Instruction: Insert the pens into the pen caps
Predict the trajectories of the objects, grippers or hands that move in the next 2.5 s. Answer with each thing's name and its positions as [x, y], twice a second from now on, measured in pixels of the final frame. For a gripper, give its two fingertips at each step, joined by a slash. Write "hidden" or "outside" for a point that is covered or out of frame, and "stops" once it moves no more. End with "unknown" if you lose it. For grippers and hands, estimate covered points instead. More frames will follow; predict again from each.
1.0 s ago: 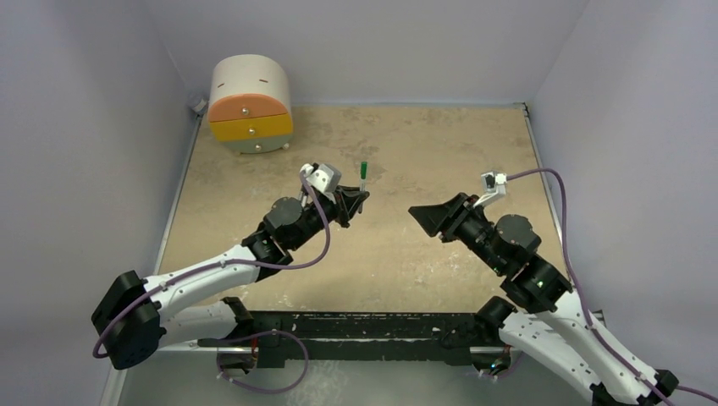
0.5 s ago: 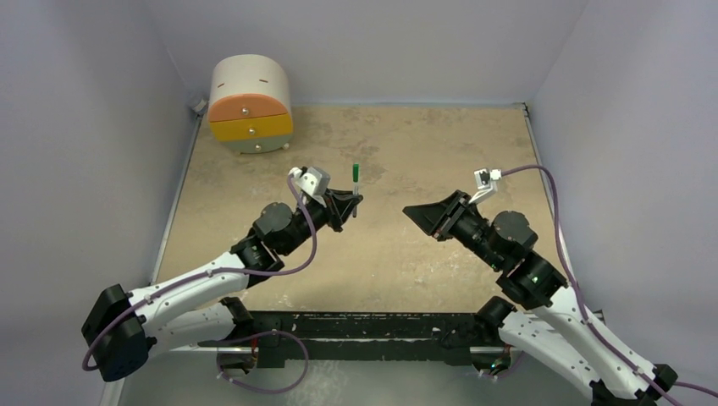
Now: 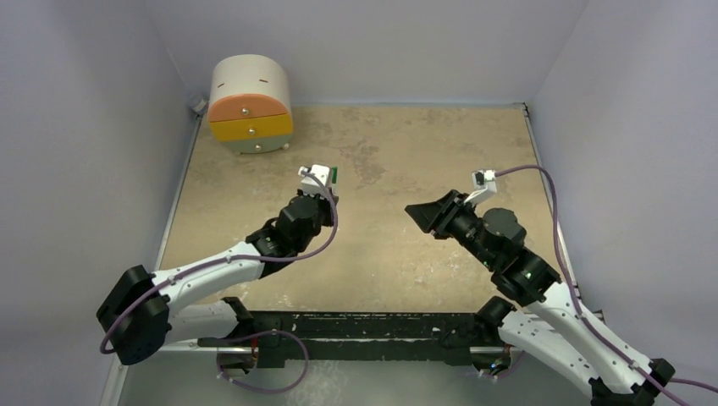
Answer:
white pen with green cap: [333, 188] hidden hidden hidden [306, 196] [306, 196]
robot's left gripper: [333, 195]/[336, 196] [324, 198]/[326, 199] [313, 191]/[315, 191] [304, 190]/[313, 192] [313, 163]/[326, 164] [315, 176]/[334, 174]
robot's right gripper: [407, 206]/[414, 207] [409, 224]/[416, 224] [416, 235]/[420, 236] [412, 237]/[416, 237] [413, 237]/[413, 237] [437, 213]/[460, 220]

